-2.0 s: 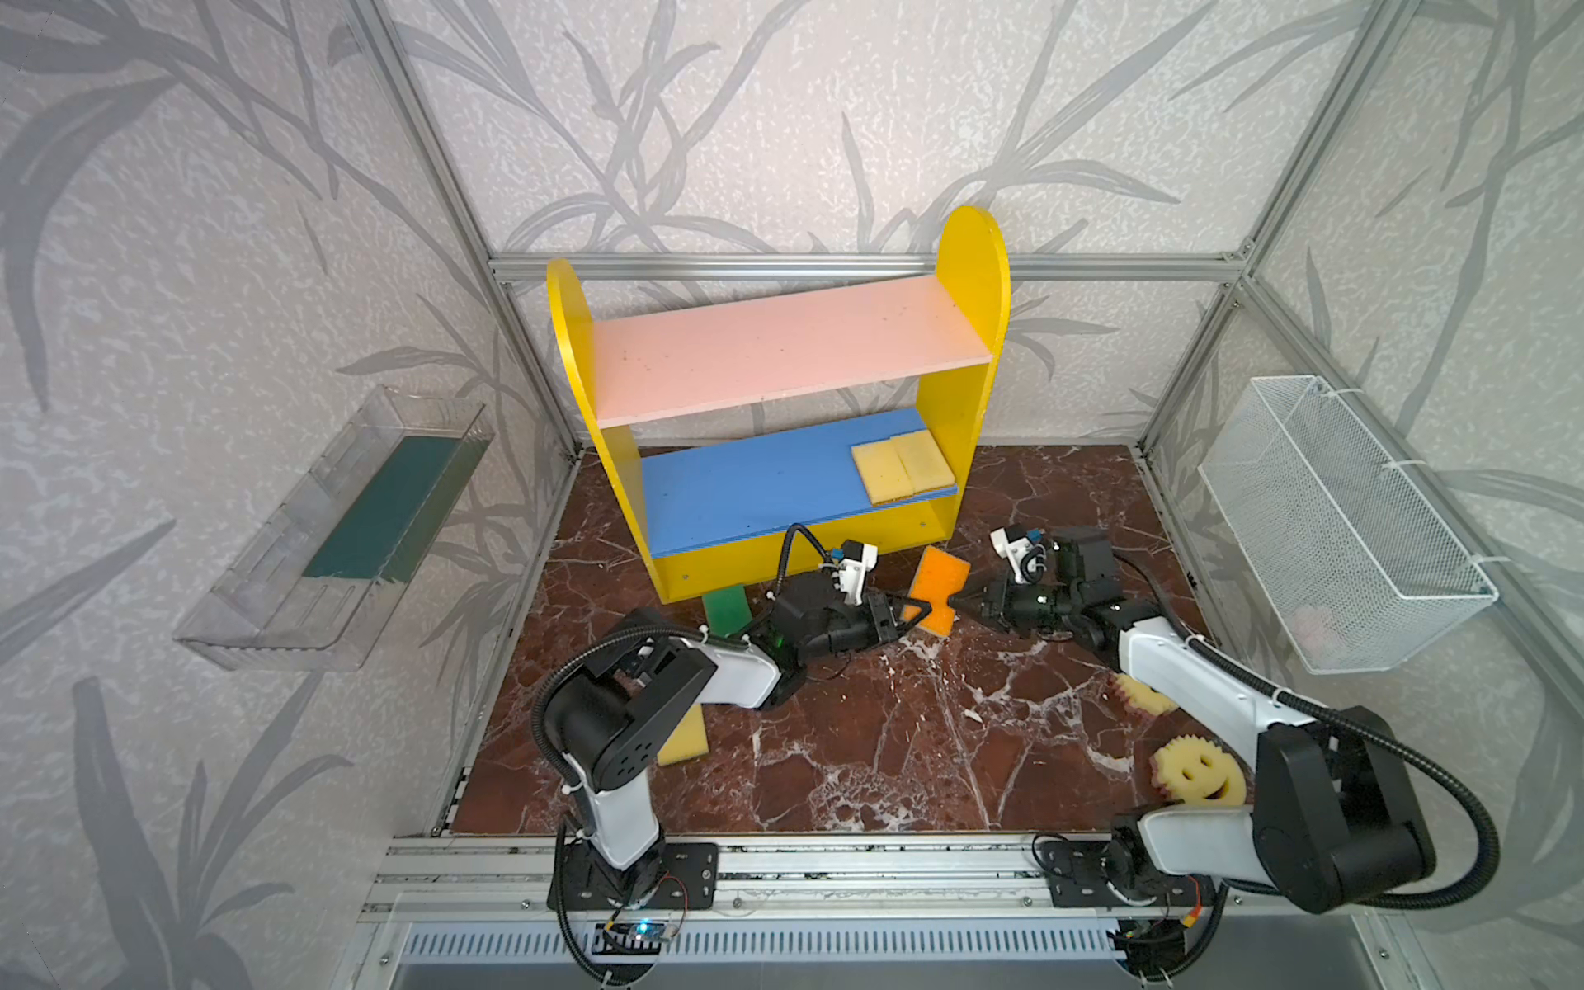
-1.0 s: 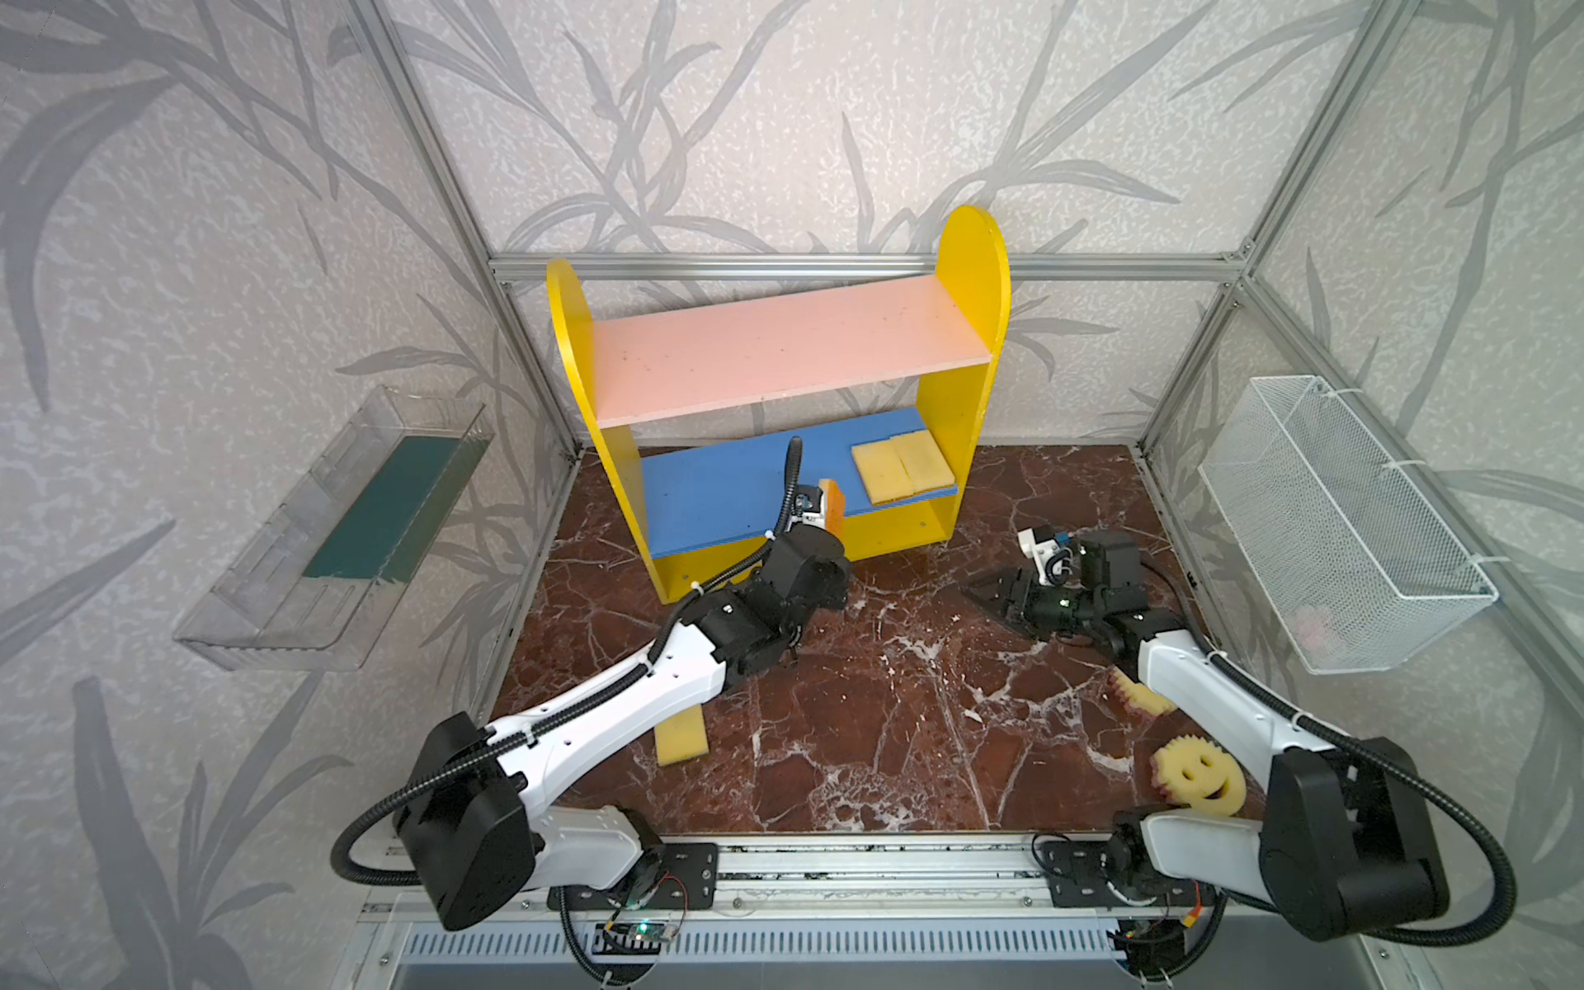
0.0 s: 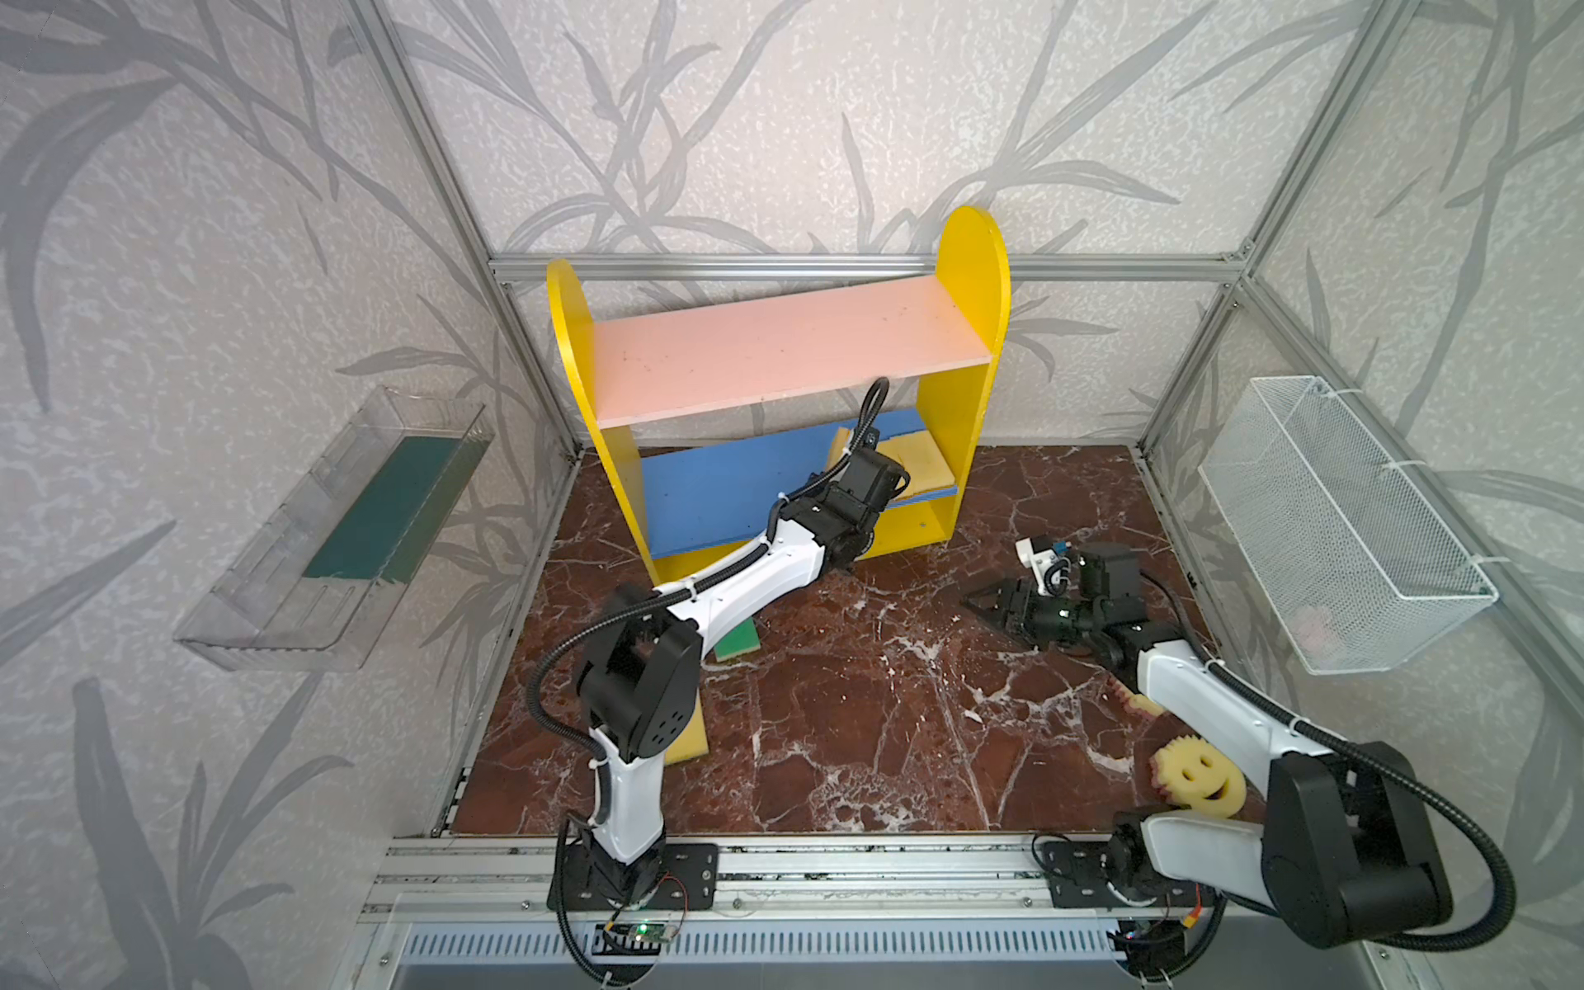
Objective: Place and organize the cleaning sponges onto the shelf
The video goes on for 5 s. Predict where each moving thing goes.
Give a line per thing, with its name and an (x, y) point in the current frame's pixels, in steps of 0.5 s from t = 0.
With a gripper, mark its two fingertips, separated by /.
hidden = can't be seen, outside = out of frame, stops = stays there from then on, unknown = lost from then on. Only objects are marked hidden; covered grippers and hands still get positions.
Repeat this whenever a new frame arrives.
robot's left gripper: (824, 482)/(838, 488) (832, 484)/(865, 498) (819, 500)/(863, 513) (759, 587)/(819, 591) (745, 612)/(803, 611) (744, 622)/(802, 620) (742, 619)/(800, 617) (743, 621)/(800, 618) (746, 614)/(803, 611) (737, 611)/(794, 606) (735, 617)/(790, 612)
robot's right gripper: (962, 600)/(977, 614) (962, 600)/(977, 614) (939, 599)/(961, 608) (877, 510)/(905, 515) (847, 483)/(876, 489) (831, 469)/(859, 475) (823, 465)/(848, 470) (848, 482)/(874, 482) (857, 478)/(887, 479) (864, 496)/(894, 505) (842, 497)/(870, 511)

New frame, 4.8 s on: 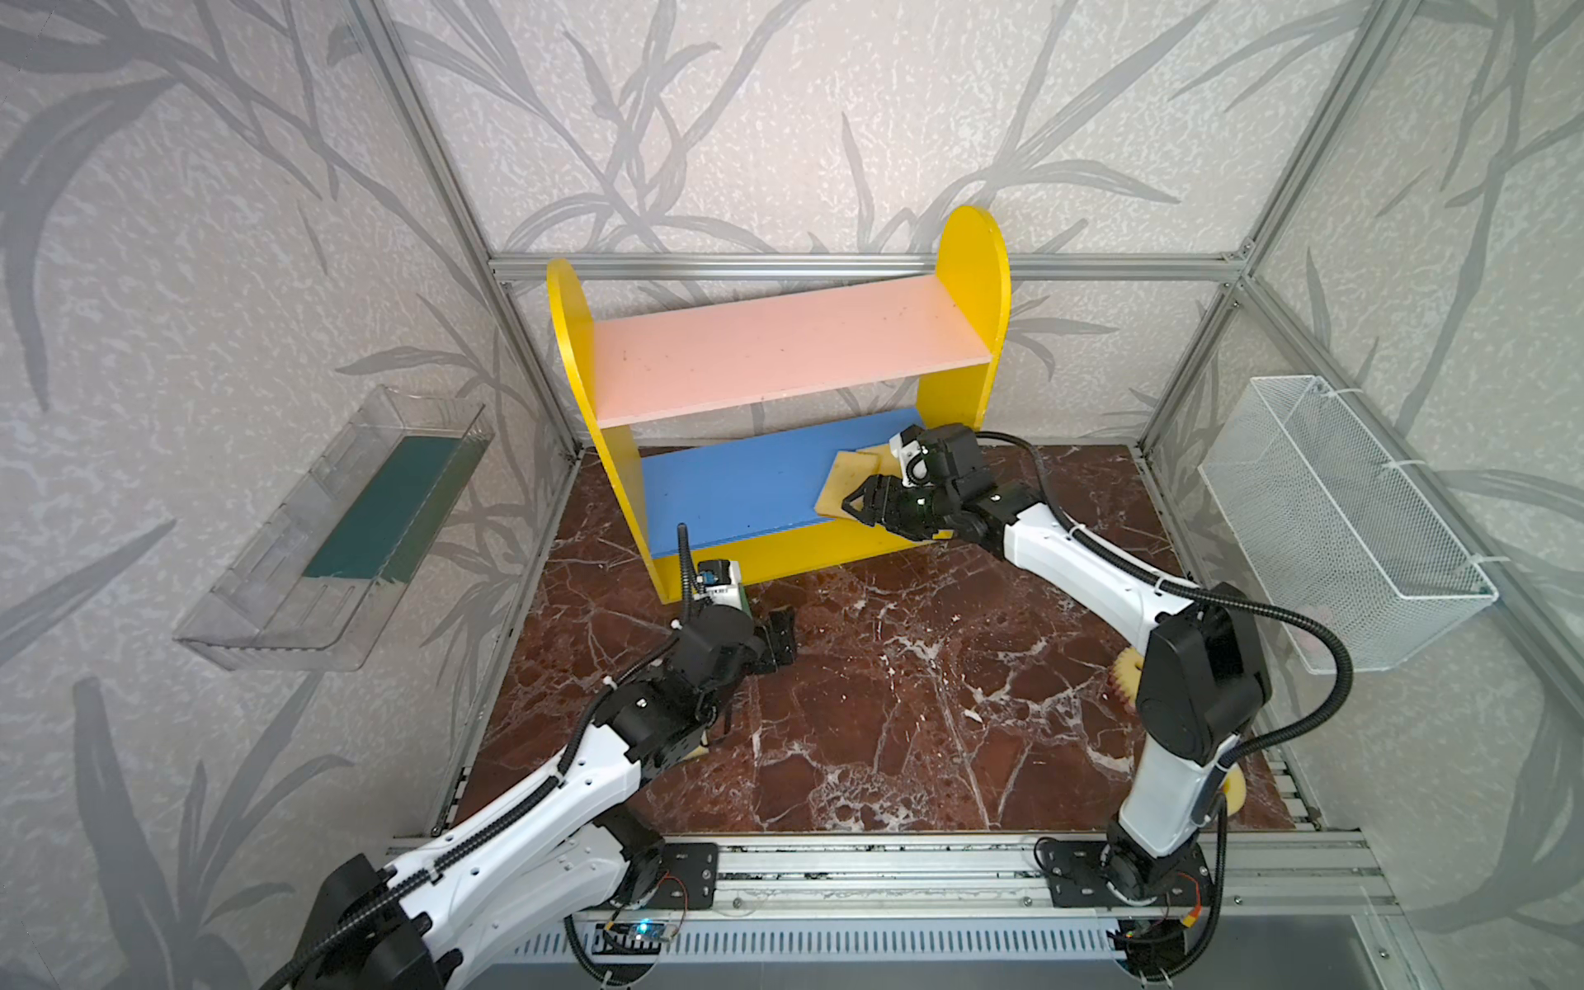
robot's left gripper: (737, 616)/(792, 611) (730, 623)/(786, 618) (729, 626)/(785, 620) (730, 628)/(786, 623) (731, 619)/(788, 613) (752, 565)/(806, 557) (756, 515)/(802, 498) (775, 485)/(812, 463) (818, 488)/(855, 467) (822, 487)/(860, 466) (789, 531)/(834, 510)
robot's right gripper: (844, 503)/(874, 514) (839, 504)/(862, 518) (841, 501)/(848, 506) (828, 487)/(836, 491) (826, 497)/(850, 505) (864, 509)/(892, 515) (925, 560)/(951, 561) (934, 585)/(960, 586) (941, 578)/(967, 580) (942, 578)/(968, 580) (948, 604)/(974, 606)

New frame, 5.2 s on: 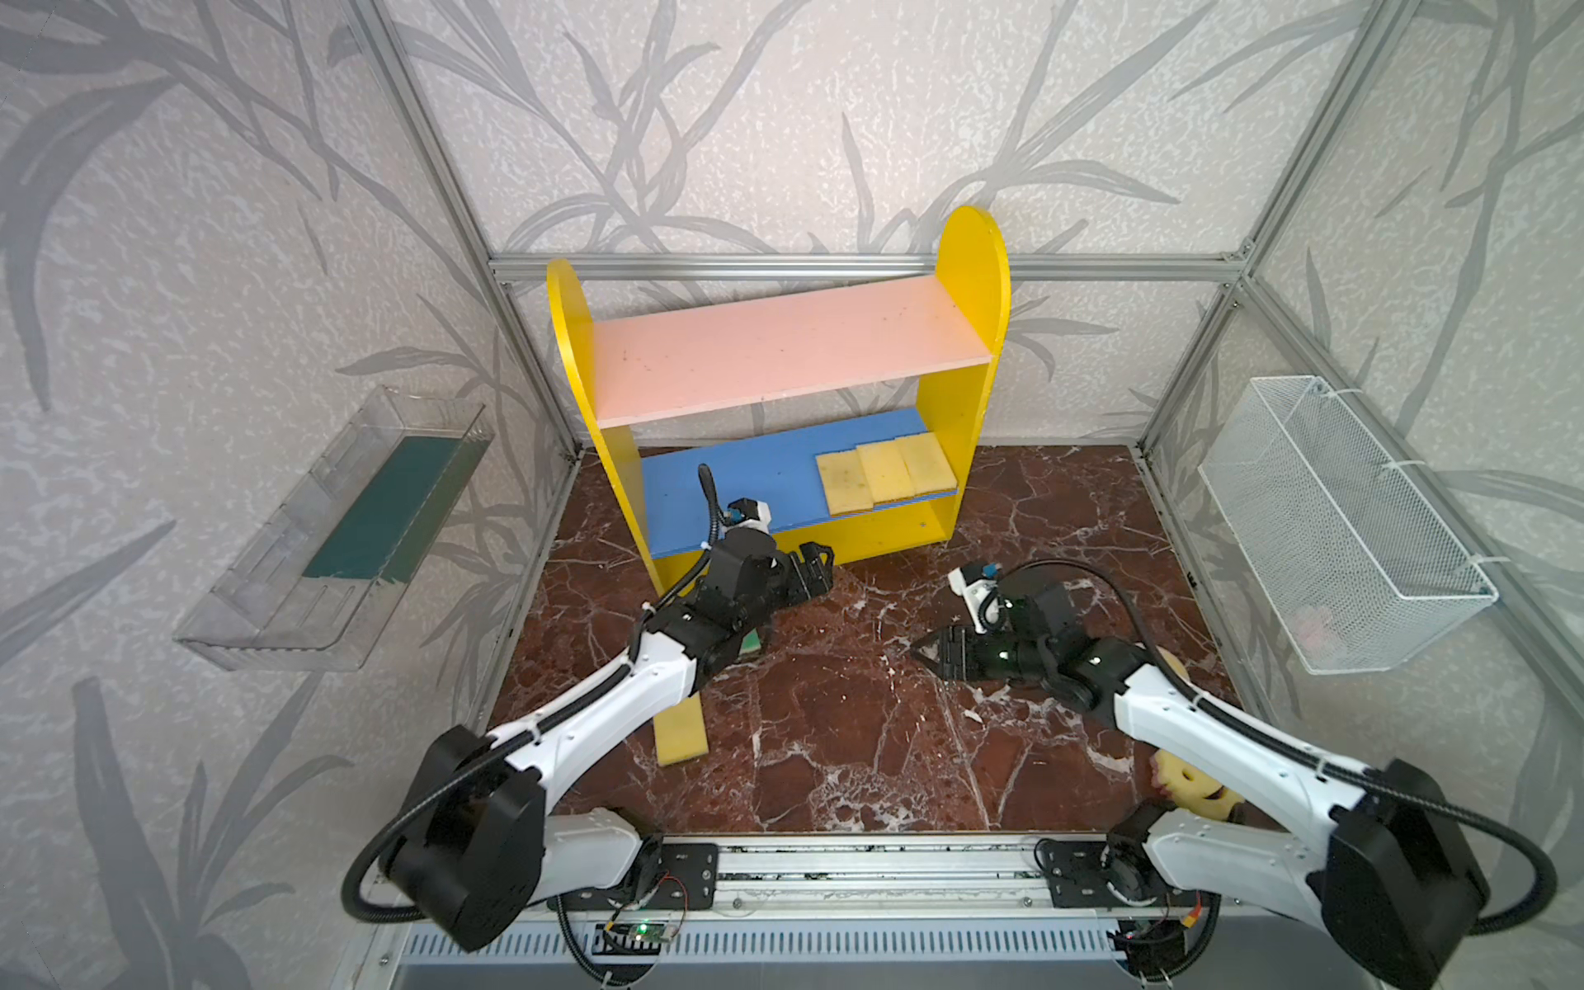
green scouring sponge: (730, 621) (730, 621) (730, 621) (736, 624) (783, 625) (851, 580) (889, 559) (907, 565) (931, 582) stops
robot's left gripper: (780, 567)/(830, 550) (710, 633)/(763, 618) (695, 653)/(748, 637) (699, 655)/(751, 639) (730, 653)/(780, 639) (797, 634)/(840, 624) (819, 623)/(858, 614) (819, 619)/(860, 610) (813, 633)/(855, 625) (805, 639)/(847, 632) (788, 645)/(832, 639)
robot's right gripper: (912, 649)/(938, 648) (788, 648)/(812, 649) (737, 634)/(756, 636) (747, 637)/(748, 637) (808, 645)/(809, 645) (899, 604)/(901, 605) (909, 571)/(911, 571) (909, 574)/(933, 578) (938, 587)/(970, 592) (916, 630)/(970, 627) (909, 614)/(965, 608)

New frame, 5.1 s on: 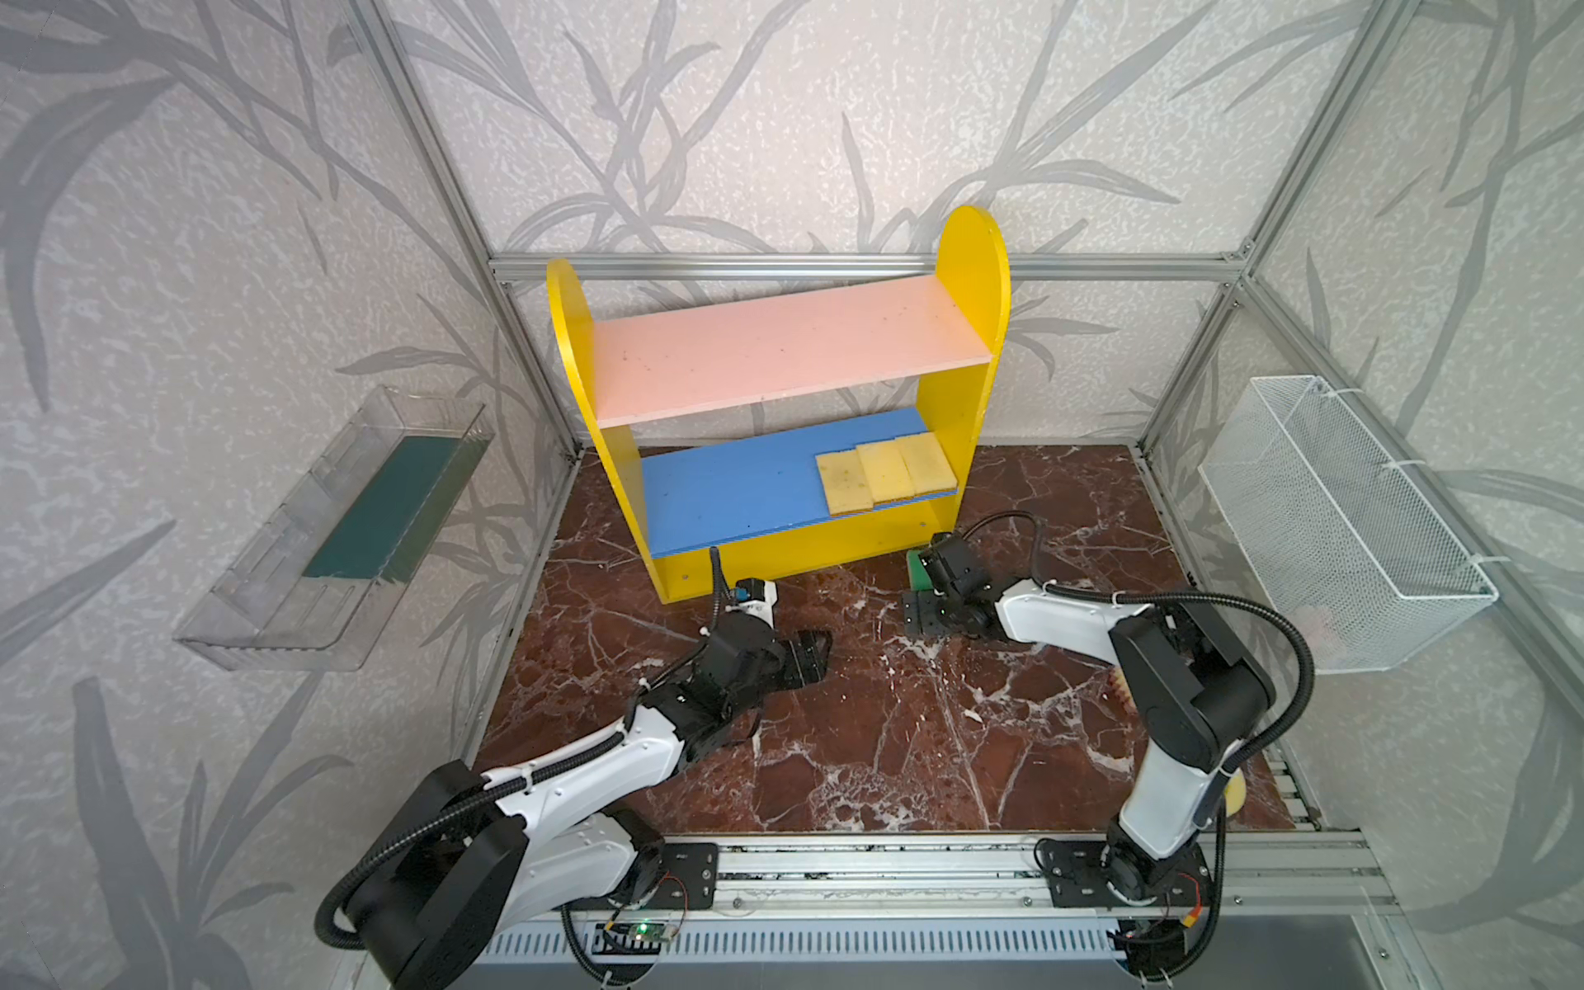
green scouring sponge: (928, 582) (928, 582) (928, 582) (914, 562) (906, 544) (908, 544) (908, 544) (908, 544) (906, 537) (903, 528) (900, 521)
robot's left gripper: (787, 644)/(831, 638) (785, 643)/(829, 637) (781, 641)/(826, 634) (775, 639)/(820, 632) (773, 642)/(818, 634) (775, 630)/(819, 622) (768, 637)/(812, 630) (764, 639)/(808, 631) (756, 637)/(800, 628) stops
robot's right gripper: (908, 614)/(965, 607) (915, 610)/(955, 605) (920, 614)/(955, 609) (905, 588)/(940, 581) (893, 565)/(942, 555) (914, 569)/(940, 565) (928, 602)/(929, 603) (909, 583)/(910, 584) (914, 565)/(915, 566) (913, 557)/(914, 558) (911, 546)/(912, 547)

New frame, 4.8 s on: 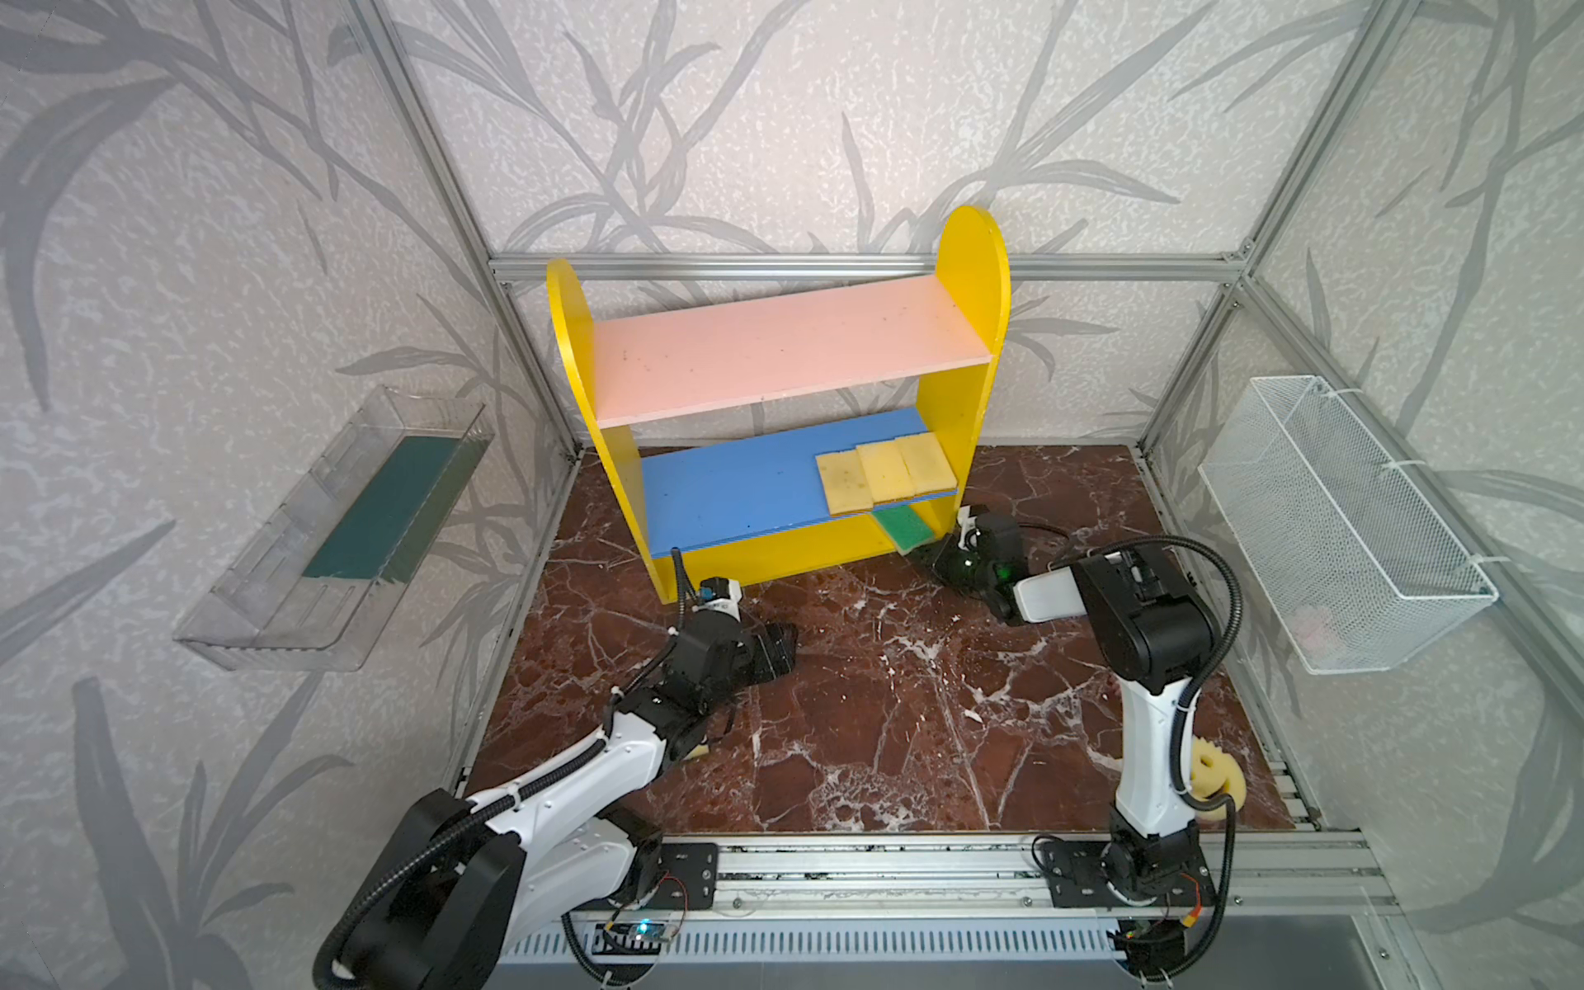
yellow sponge with green backing: (678, 718) (678, 718) (678, 718) (678, 718) (680, 716) (692, 707) (710, 693) (817, 604) (894, 547) (906, 522) (912, 509)
robot's left gripper: (752, 640)/(796, 630) (746, 645)/(792, 634) (682, 671)/(740, 651) (652, 719)/(716, 693) (650, 727)/(712, 698) (666, 726)/(715, 702) (699, 699)/(732, 684) (806, 613)/(831, 600) (890, 557)/(902, 547) (910, 529)/(916, 520) (913, 524)/(916, 514)
robot's right gripper: (911, 552)/(912, 553) (911, 545)/(912, 546) (910, 561)/(931, 579) (911, 581)/(935, 599) (912, 586)/(937, 603) (913, 584)/(937, 601) (919, 578)/(943, 593) (937, 584)/(957, 594) (929, 540)/(943, 546) (921, 488)/(922, 492) (923, 486)/(917, 486)

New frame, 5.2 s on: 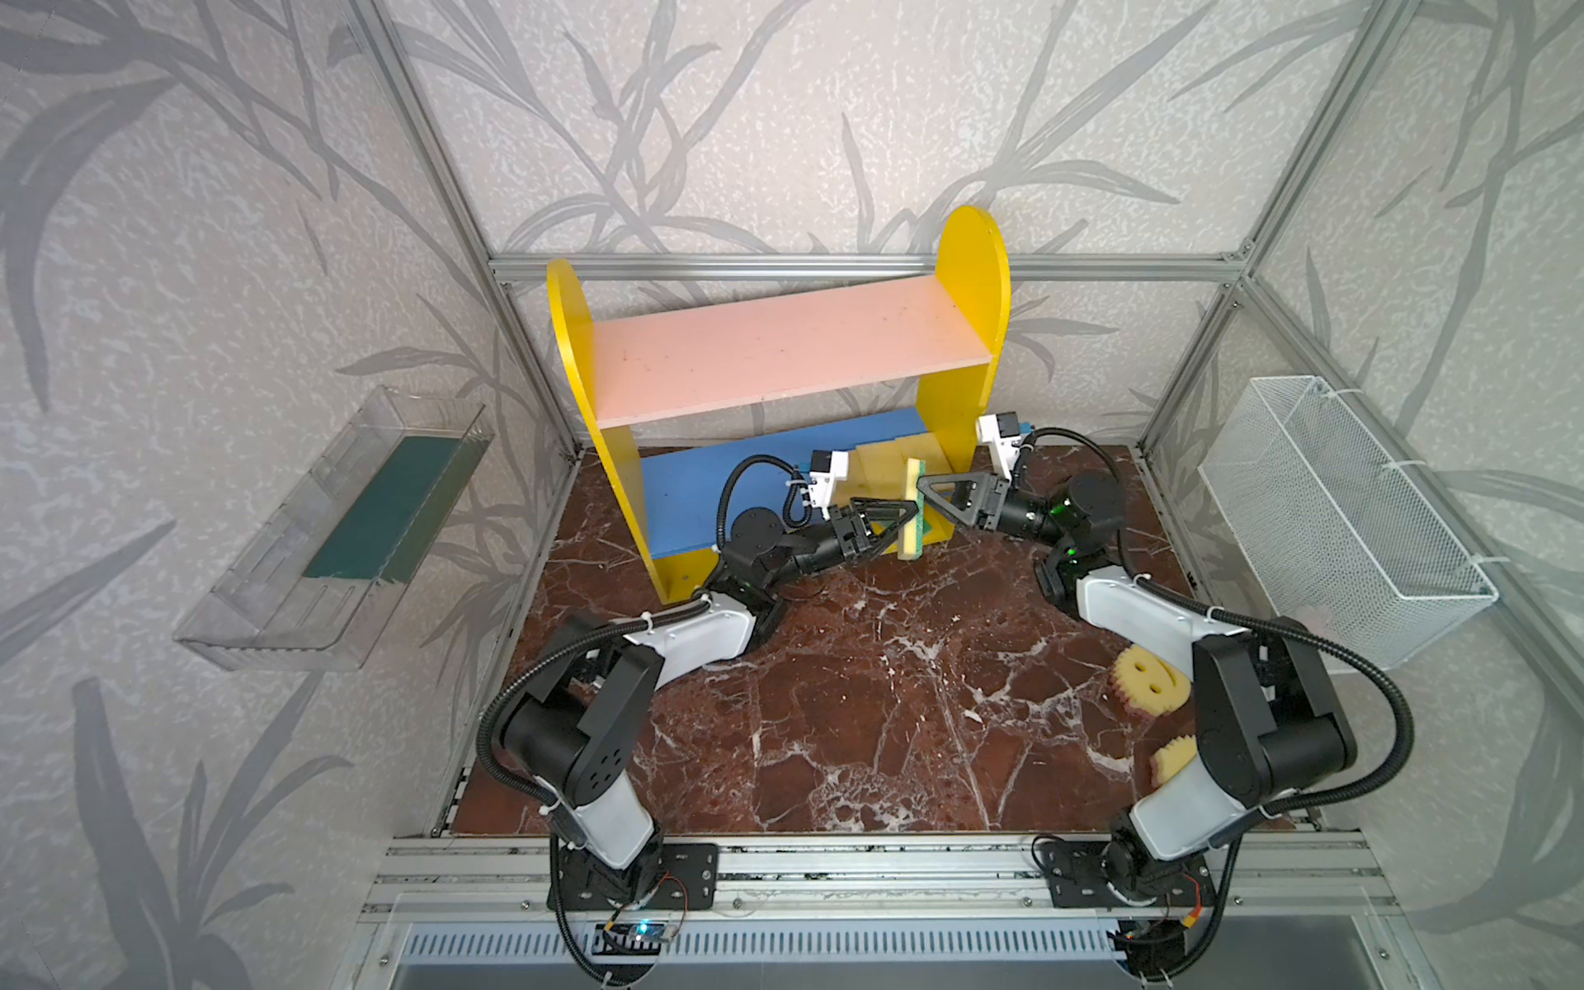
yellow sponge with green backing: (913, 507) (917, 513) (921, 531) (916, 604) (895, 645) (869, 648) (869, 648) (871, 648) (867, 620) (866, 593) (869, 577)
robot's left gripper: (915, 520)/(918, 511) (919, 523)/(922, 513) (910, 535)/(918, 520) (815, 593)/(850, 583) (790, 651)/(833, 645) (813, 680)/(838, 677) (844, 664)/(865, 659) (855, 663)/(861, 661) (850, 634)/(855, 633) (844, 587)/(848, 585) (852, 578)/(856, 577)
robot's right gripper: (918, 481)/(910, 483) (914, 479)/(908, 483) (918, 489)/(918, 490) (919, 560)/(938, 555) (867, 629)/(910, 620) (881, 615)/(924, 611) (931, 624)/(967, 627) (935, 622)/(970, 625) stops

